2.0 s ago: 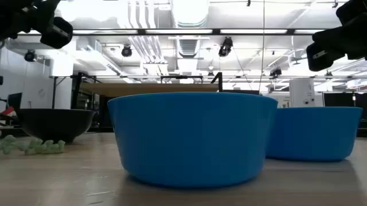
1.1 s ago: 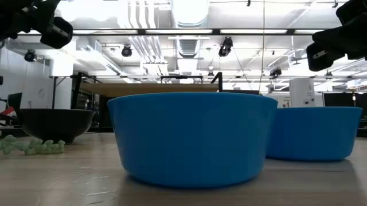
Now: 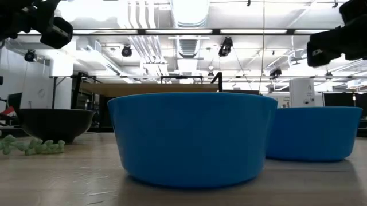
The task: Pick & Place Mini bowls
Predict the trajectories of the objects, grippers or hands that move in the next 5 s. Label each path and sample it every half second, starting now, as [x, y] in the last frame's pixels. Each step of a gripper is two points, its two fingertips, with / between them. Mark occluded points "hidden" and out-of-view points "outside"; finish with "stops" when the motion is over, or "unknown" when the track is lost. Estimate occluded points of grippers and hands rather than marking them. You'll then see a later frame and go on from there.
robot's right gripper: [309, 40]/[309, 40] [304, 41]/[304, 41] [293, 27]/[293, 27] [289, 32]/[289, 32] [287, 60]/[287, 60] [278, 75]/[283, 85] [280, 73]/[288, 78] [268, 78]/[270, 81] [266, 109]/[265, 107] [268, 120]/[266, 117] [266, 122]/[265, 120]

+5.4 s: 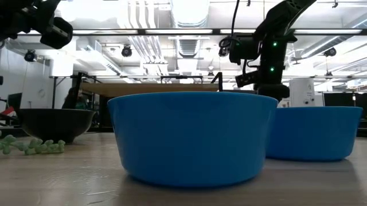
small black bowl: hidden hidden [270, 108] [260, 85] [241, 62] [218, 63] [194, 70] [190, 73] [190, 75] [188, 75] [186, 75]
robot's right gripper: [263, 122]/[262, 121] [264, 128]/[264, 128] [267, 115]/[267, 115] [256, 85]/[256, 85] [237, 60]/[237, 60] [210, 51]/[210, 51] [191, 69]/[191, 69] [189, 75]/[189, 75] [187, 76]/[187, 76] [187, 76]/[187, 76] [187, 67]/[187, 66]

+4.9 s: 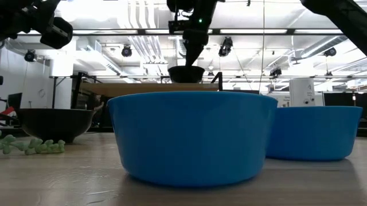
robot's right gripper: [187, 69]/[187, 69] [180, 51]/[182, 52] [171, 30]/[174, 33] [168, 21]/[171, 27] [168, 13]/[169, 19] [170, 38]/[172, 44] [179, 85]/[179, 87] [184, 103]/[183, 103] [184, 114]/[184, 113] [180, 114]/[180, 113] [181, 117]/[181, 117]

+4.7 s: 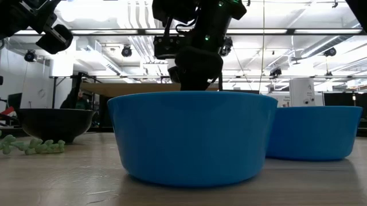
small black bowl: hidden hidden [180, 96] [174, 63] [178, 41] [182, 44] [186, 53] [186, 58] [186, 62] [185, 66] [186, 68]
robot's right gripper: [180, 115]/[181, 114] [180, 116]/[180, 116] [178, 87]/[178, 87] [173, 44]/[173, 45] [173, 21]/[173, 21] [182, 36]/[182, 36] [182, 44]/[182, 44] [183, 53]/[183, 53] [184, 59]/[184, 59] [181, 60]/[181, 60] [181, 61]/[181, 60]

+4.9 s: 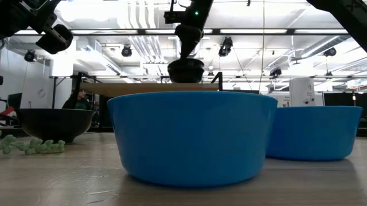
blue plastic bowl: [307, 133] [307, 133] [307, 133] [307, 133] [307, 133] [307, 133] [304, 131] [210, 50] [152, 9] hidden hidden
robot's left gripper: outside outside outside [64, 0]/outside [63, 1]/outside [64, 1]/outside [73, 8]/outside [74, 8]/outside [71, 11]/[71, 2] outside outside
robot's right gripper: [182, 61]/[182, 61] [173, 48]/[175, 48] [168, 18]/[170, 22] outside/[207, 3] [308, 25]/[295, 37] [360, 110]/[333, 112] [326, 129]/[324, 129] [222, 25]/[222, 25] outside outside outside

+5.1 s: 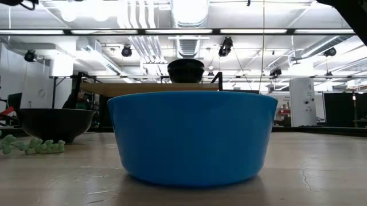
blue plastic bowl: hidden hidden hidden hidden hidden hidden [103, 53] [108, 60] [116, 68] [118, 72] [119, 75]
robot's left gripper: outside outside outside outside outside outside [97, 17]/[97, 17] [117, 39]/[117, 39] [124, 58]/[124, 58] [124, 77]/[124, 77] [126, 76]/[126, 76]

